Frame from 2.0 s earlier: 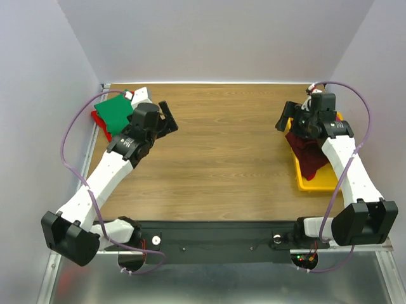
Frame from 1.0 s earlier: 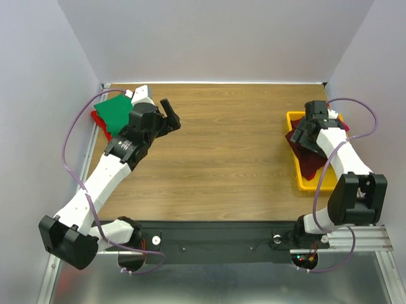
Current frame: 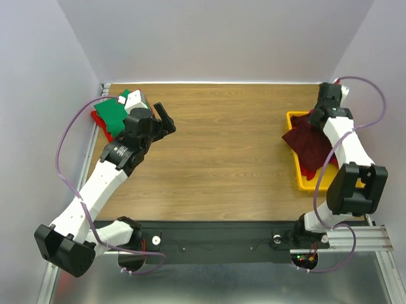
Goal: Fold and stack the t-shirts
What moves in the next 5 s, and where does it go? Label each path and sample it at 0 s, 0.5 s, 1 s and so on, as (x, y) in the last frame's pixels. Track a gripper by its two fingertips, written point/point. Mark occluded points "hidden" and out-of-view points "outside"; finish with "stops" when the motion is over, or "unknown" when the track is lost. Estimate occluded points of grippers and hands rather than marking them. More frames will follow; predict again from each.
maroon t-shirt: (312, 143) (325, 103) (275, 80) (227, 107) (221, 143) (221, 142) (220, 140) (220, 138) (217, 110) (208, 123) (209, 130)
robot's left gripper: (152, 128)/(172, 120) (158, 129)/(178, 122) (160, 129)/(180, 122) (160, 130)/(179, 122) (168, 149)/(187, 145) (178, 163)/(196, 162) (188, 160)/(194, 160) (188, 148)/(188, 148) (169, 104)/(169, 104) (167, 110)/(170, 110) (160, 125)/(180, 124)
robot's right gripper: (320, 122)/(320, 122) (328, 56)/(328, 56) (262, 26)/(262, 26) (245, 66)/(245, 66) (253, 121)/(269, 128) (250, 142)/(264, 146) (253, 143)/(259, 144) (258, 137)/(258, 137) (273, 101)/(273, 101) (259, 124)/(259, 124) (262, 123)/(262, 123)

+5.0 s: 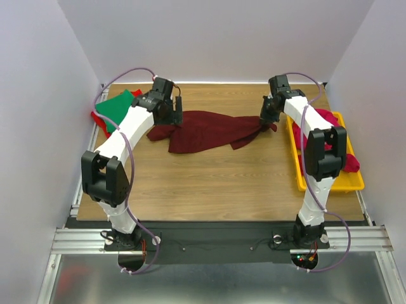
maroon t-shirt: (209, 130) (209, 130) (209, 130) (212, 129) (219, 130) (223, 135) stops
robot's left gripper: (158, 123)/(178, 122) (160, 153)/(180, 153) (168, 149)/(183, 149) (171, 142)/(171, 142) (161, 124)/(161, 124) (162, 120)/(178, 119) (166, 115)/(182, 113) (178, 127)/(193, 125) (185, 130)/(198, 127) (186, 125)/(198, 121) (185, 126)/(197, 122)
robot's right gripper: (262, 123)/(262, 123) (260, 123)/(260, 123) (260, 128)/(260, 128) (262, 119)/(262, 119) (274, 107)/(274, 107) (263, 113)/(263, 113) (262, 113)/(266, 115) (260, 120)/(264, 122) (259, 121)/(264, 122) (259, 122)/(263, 123) (260, 126)/(264, 128)

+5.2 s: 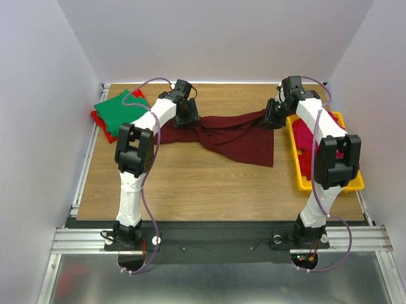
maroon t-shirt: (222, 134) (222, 134) (222, 134) (222, 134) (222, 133) (207, 122) (201, 103) (204, 104) (212, 121) (219, 115) (211, 91)
robot's left gripper: (185, 126)/(197, 123) (190, 126)/(190, 126) (188, 124)/(188, 124) (186, 125)/(186, 125) (180, 118)/(180, 118) (158, 102)/(158, 102) (132, 66)/(132, 66) (109, 58)/(109, 58) (113, 36)/(113, 36) (167, 56)/(167, 56) (154, 34)/(154, 34)
robot's right gripper: (260, 127)/(264, 128) (261, 139)/(269, 142) (265, 160)/(273, 163) (265, 160)/(274, 162) (269, 162)/(270, 163) (272, 130)/(272, 130) (284, 73)/(284, 73) (317, 54)/(317, 54) (323, 44)/(323, 44) (292, 64)/(292, 64) (300, 54)/(300, 54)

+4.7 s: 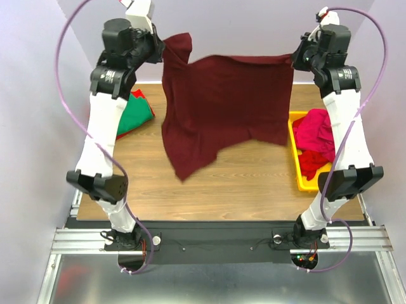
maroon t-shirt: (222, 103) (203, 84) (210, 117) (225, 171) (224, 183) (223, 179) (223, 179) (215, 168) (210, 154) (209, 150) (209, 149)
robot's left gripper: (164, 43)/(164, 43) (144, 42)/(144, 42) (81, 52)/(81, 52) (154, 67)/(154, 67) (178, 102)/(193, 107) (171, 102)/(192, 103) (178, 138)/(196, 136) (176, 125)/(193, 122) (174, 112)/(190, 109) (171, 104)/(188, 101) (155, 149)/(175, 141)
robot's right gripper: (295, 55)/(295, 55) (310, 52)/(310, 52) (358, 53)/(358, 53) (330, 74)/(330, 74) (268, 113)/(277, 116) (262, 112)/(275, 115) (249, 136)/(261, 138) (244, 132)/(256, 135) (239, 116)/(251, 119) (238, 114)/(250, 117) (247, 114)/(261, 117)

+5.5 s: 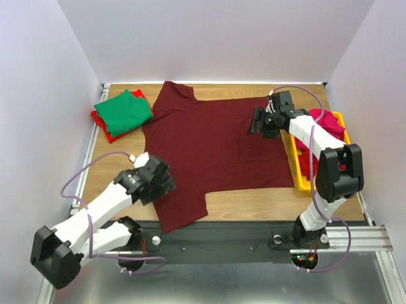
robot's left gripper: (154, 198)/(172, 188) (166, 223)/(185, 215) (165, 231)/(182, 221) (164, 232)/(178, 224) (168, 228)/(176, 225) (172, 225)/(172, 225) (161, 209)/(177, 197) (159, 213)/(178, 203) (162, 189)/(179, 179) (163, 162)/(179, 154) (160, 148)/(175, 141)
robot's right gripper: (247, 133)/(261, 136) (245, 131)/(258, 134) (246, 132)/(259, 135) (248, 135)/(262, 137) (248, 133)/(262, 136) (248, 133)/(262, 136) (248, 133)/(262, 135) (248, 133)/(262, 135) (247, 132)/(260, 134) (244, 132)/(257, 134) (244, 122)/(257, 125)

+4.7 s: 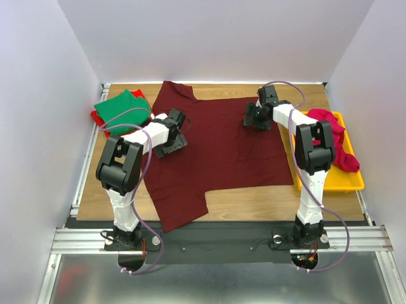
maroon t-shirt: (209, 149) (210, 139) (209, 133) stops
robot's left gripper: (163, 156)/(179, 148) (163, 137)/(179, 132) (167, 127)/(184, 122) (157, 172)/(175, 161) (159, 187)/(168, 171) (154, 197)/(158, 181) (151, 195)/(153, 181) (150, 186)/(150, 186) (152, 182)/(152, 182) (156, 176)/(156, 176) (154, 170)/(154, 170)
robot's right gripper: (244, 127)/(257, 129) (245, 120)/(258, 123) (245, 117)/(258, 119) (245, 109)/(259, 111) (243, 116)/(256, 119) (243, 117)/(256, 120) (244, 120)/(257, 123) (247, 125)/(260, 128) (257, 153)/(272, 156) (271, 167)/(286, 173) (276, 172)/(283, 174)

